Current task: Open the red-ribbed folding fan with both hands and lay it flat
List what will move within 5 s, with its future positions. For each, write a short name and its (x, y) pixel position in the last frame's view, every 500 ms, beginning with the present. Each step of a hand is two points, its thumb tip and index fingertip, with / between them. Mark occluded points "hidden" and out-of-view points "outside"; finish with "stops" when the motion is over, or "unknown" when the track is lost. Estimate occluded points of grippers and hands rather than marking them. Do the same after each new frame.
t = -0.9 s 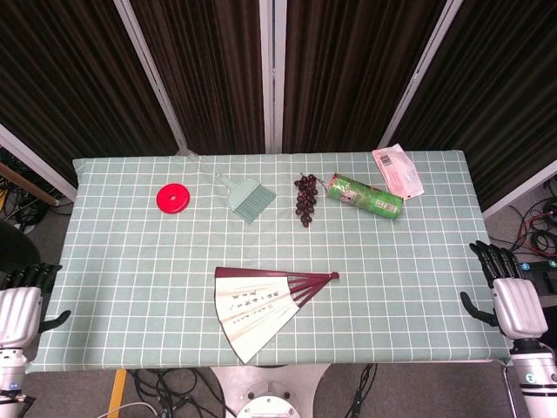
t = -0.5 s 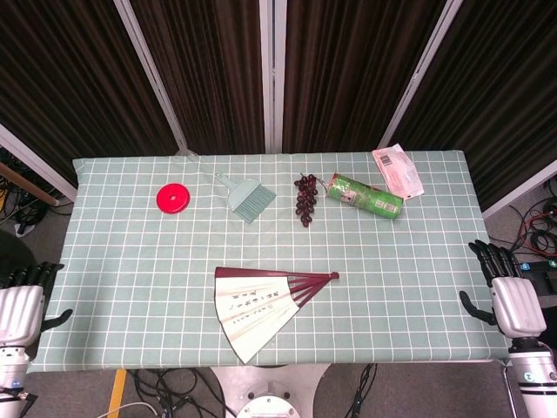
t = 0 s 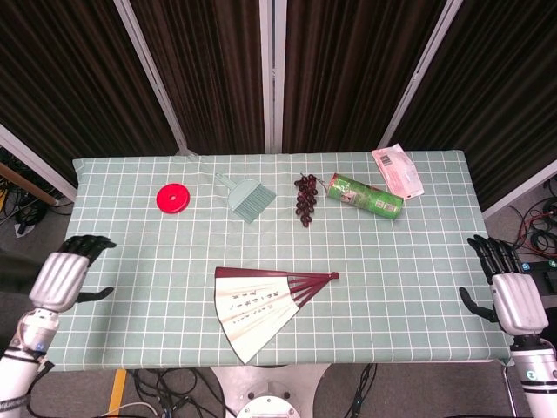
red-ribbed folding fan: (260, 304) (260, 304) (260, 304) (260, 304) (260, 304) (261, 300) (247, 278) (226, 248) (228, 245) (234, 246) (236, 247)
left robot hand: (113, 289)/(116, 245) (207, 270)/(222, 244) (238, 274)/(259, 253) (253, 279)/(271, 259) (263, 283)/(275, 267) (267, 278)/(274, 266) (249, 260)/(245, 248) (221, 242)/(211, 233) (220, 240)/(210, 232) (226, 243)/(216, 235) (216, 247)/(205, 239)
right robot hand: (460, 288)/(468, 239) (463, 286)/(469, 235) (468, 285)/(475, 234) (471, 286)/(478, 235) (475, 287)/(484, 237) (477, 287)/(488, 237) (451, 292)/(453, 243) (379, 293)/(366, 267) (308, 275)/(294, 253) (266, 268)/(263, 239) (278, 244)/(270, 223)

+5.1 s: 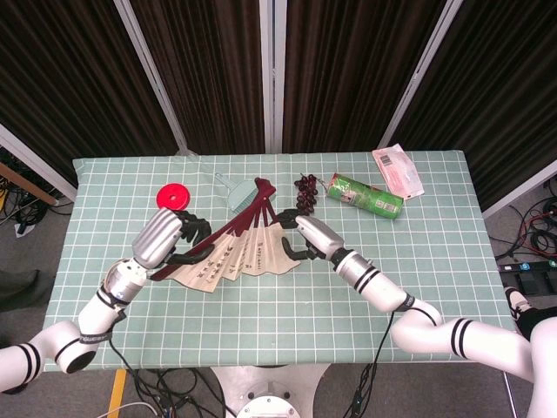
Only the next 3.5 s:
red-ribbed folding fan: (237, 247) (250, 236) (256, 232) (253, 233) (251, 245) (253, 256) (257, 263) (267, 265)
left robot hand: (213, 247)/(202, 239) (195, 247)/(193, 236) (186, 254)/(195, 238) (185, 262)/(196, 248) (184, 276)/(196, 262) (190, 288)/(204, 268) (198, 295)/(217, 268) (200, 306)/(220, 258)
right robot hand: (283, 238)/(273, 220) (319, 225)/(306, 212) (340, 223)/(329, 212) (337, 230)/(325, 222) (330, 247)/(318, 239) (332, 258)/(319, 251) (339, 273)/(319, 250) (363, 277)/(343, 232)

